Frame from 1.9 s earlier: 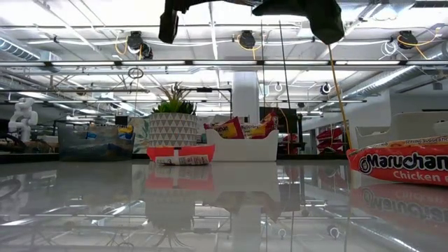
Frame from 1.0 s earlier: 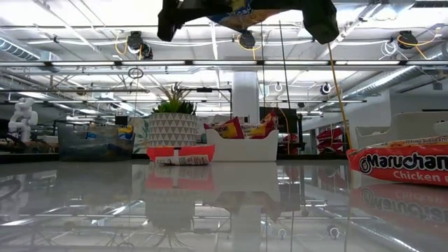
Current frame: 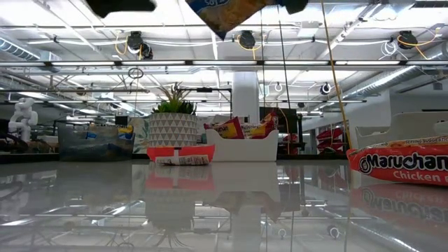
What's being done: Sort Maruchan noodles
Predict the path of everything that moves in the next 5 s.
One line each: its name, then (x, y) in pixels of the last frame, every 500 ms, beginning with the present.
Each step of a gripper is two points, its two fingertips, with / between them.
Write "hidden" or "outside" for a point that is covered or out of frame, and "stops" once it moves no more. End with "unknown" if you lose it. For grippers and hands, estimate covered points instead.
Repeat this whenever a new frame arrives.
blue soy sauce ramen packet: (227, 3) (204, 4) (190, 20) (194, 29) (196, 34) (195, 40) (194, 40) (193, 41) (188, 45) (172, 56) (140, 64)
robot's left gripper: (158, 8)/outside outside outside outside (173, 16)/outside (180, 51)/(176, 11) (179, 44)/(175, 20) (174, 35)/(171, 23) (169, 44)/(165, 34) (157, 50)/(152, 44) (132, 55)/(132, 55)
robot's right gripper: outside outside outside/(203, 13) (211, 3)/(211, 19) (209, 16)/(210, 31) (209, 17)/(210, 32) (209, 18)/(210, 33) (208, 23)/(208, 36) (222, 3)/(221, 28) (294, 11)/(288, 32) outside/(308, 3)

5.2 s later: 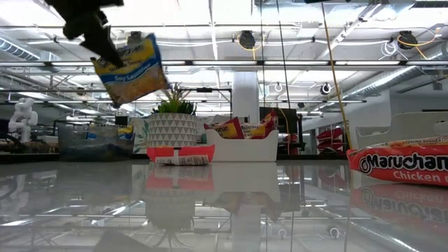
blue soy sauce ramen packet: (131, 70) (114, 88) (103, 106) (102, 119) (100, 123) (98, 128) (95, 132) stops
robot's left gripper: (123, 64)/(123, 66) (107, 75)/(107, 79) (90, 99)/(89, 105) (99, 103)/(98, 110) (97, 106)/(95, 115) (95, 104)/(90, 120) (124, 78)/(123, 90) (136, 52)/(136, 47) (136, 56)/(133, 54) (129, 81)/(122, 80) (128, 89)/(122, 90)
robot's right gripper: outside outside outside outside outside outside/(306, 8) outside/(284, 20) (230, 65)/(235, 73) (191, 122)/(199, 115) (192, 140)/(198, 133) (204, 153)/(206, 148)

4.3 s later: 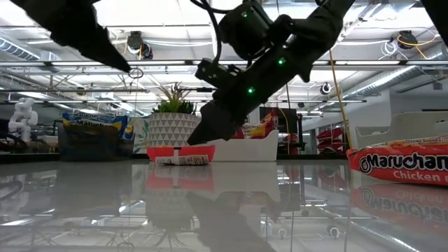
red chicken ramen packet: (181, 155) (184, 153) (188, 152) (197, 150) (232, 147) (262, 157) (262, 157) (262, 157) (263, 157) (260, 157) (249, 151)
robot's left gripper: (131, 70)/(128, 65) (128, 89)/(122, 90) (128, 89)/(122, 90) (130, 87)/(126, 85) (155, 67)/(155, 59) (165, 90)/(166, 81) (153, 147)/(143, 151) (149, 161)/(135, 167) (155, 154)/(145, 156) (165, 146)/(154, 147) (176, 140)/(173, 136)
robot's right gripper: (192, 143)/(200, 135) (196, 144)/(199, 139) (214, 162)/(216, 158) (218, 157)/(218, 157) (286, 114)/(286, 115) (288, 79)/(285, 82) (267, 98)/(272, 104) (280, 135)/(274, 130) (295, 163)/(283, 156) (281, 165)/(278, 163) (257, 135)/(257, 135)

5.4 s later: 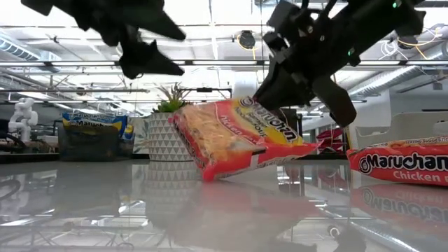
red chicken ramen packet: (239, 137) (228, 105) (223, 104) (223, 105) (224, 90) (222, 44) (230, 27) (232, 25) (248, 22) (299, 37) (337, 64)
robot's left gripper: (183, 74)/(184, 41) (190, 56)/(183, 8) (203, 82)/(201, 51) (207, 106)/(212, 95) (207, 84)/(207, 75) (206, 44)/(205, 33) (209, 33)/(208, 20) (209, 34)/(208, 22) (205, 33)/(202, 1) (180, 24)/outside (179, 27)/outside
robot's right gripper: (251, 111)/(251, 111) (234, 52)/(234, 52) (229, 50)/(229, 50) (227, 54)/(227, 54) (231, 29)/(230, 26) outside/(253, 7) (247, 11)/(249, 30) (245, 19)/(245, 31) (253, 4)/(252, 13) (305, 31)/(303, 34) (363, 67)/(360, 66)

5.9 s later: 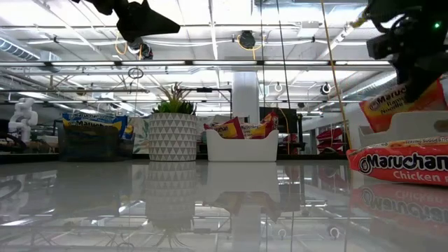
red chicken ramen packet: (406, 112) (392, 112) (377, 112) (375, 125) (381, 135) stops
red chicken ramen packet: (410, 162) (410, 162) (410, 162) (410, 162) (410, 162) (410, 162) (410, 162) (410, 162) (412, 162) (409, 162) (399, 147)
light gray plastic bin: (419, 139) (411, 140) (403, 140) stops
robot's left gripper: (180, 29)/outside (179, 30)/outside (179, 30)/outside (179, 29)/outside (179, 29)/outside (193, 40)/(179, 13) (193, 51)/(177, 27) (193, 48)/(177, 21) (199, 40)/(183, 13) (196, 49)/(181, 22) (191, 66)/(177, 35)
robot's right gripper: (409, 93)/(403, 89) (391, 92)/(387, 90) (371, 84)/(369, 83) (370, 94)/(367, 92) (366, 92)/(365, 87) (348, 78)/(345, 84) outside outside outside outside outside

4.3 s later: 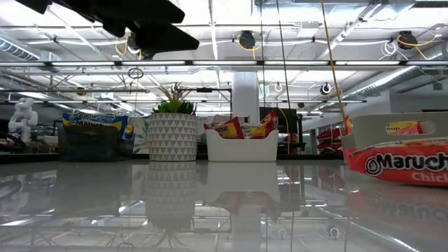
red chicken ramen packet: (415, 162) (402, 154) (392, 120) (371, 81) (338, 73) (315, 64) (301, 58) (305, 77) (297, 103) (296, 108) (296, 111)
robot's left gripper: (198, 44)/(182, 18) (193, 56)/(180, 28) (195, 28)/outside (214, 40)/outside (244, 110)/(239, 89) (263, 95)/(260, 70) (289, 77)/(295, 51) (285, 107)/(287, 103) (277, 128)/(279, 128) (275, 132)/(278, 131) (274, 135)/(277, 135)
robot's right gripper: outside outside (442, 47)/(442, 47) (356, 18)/(356, 18) (339, 19)/(339, 19) (325, 15)/(325, 15) (295, 3)/(295, 3) outside outside/(283, 20) (273, 50)/(273, 62) (286, 80)/(283, 87)

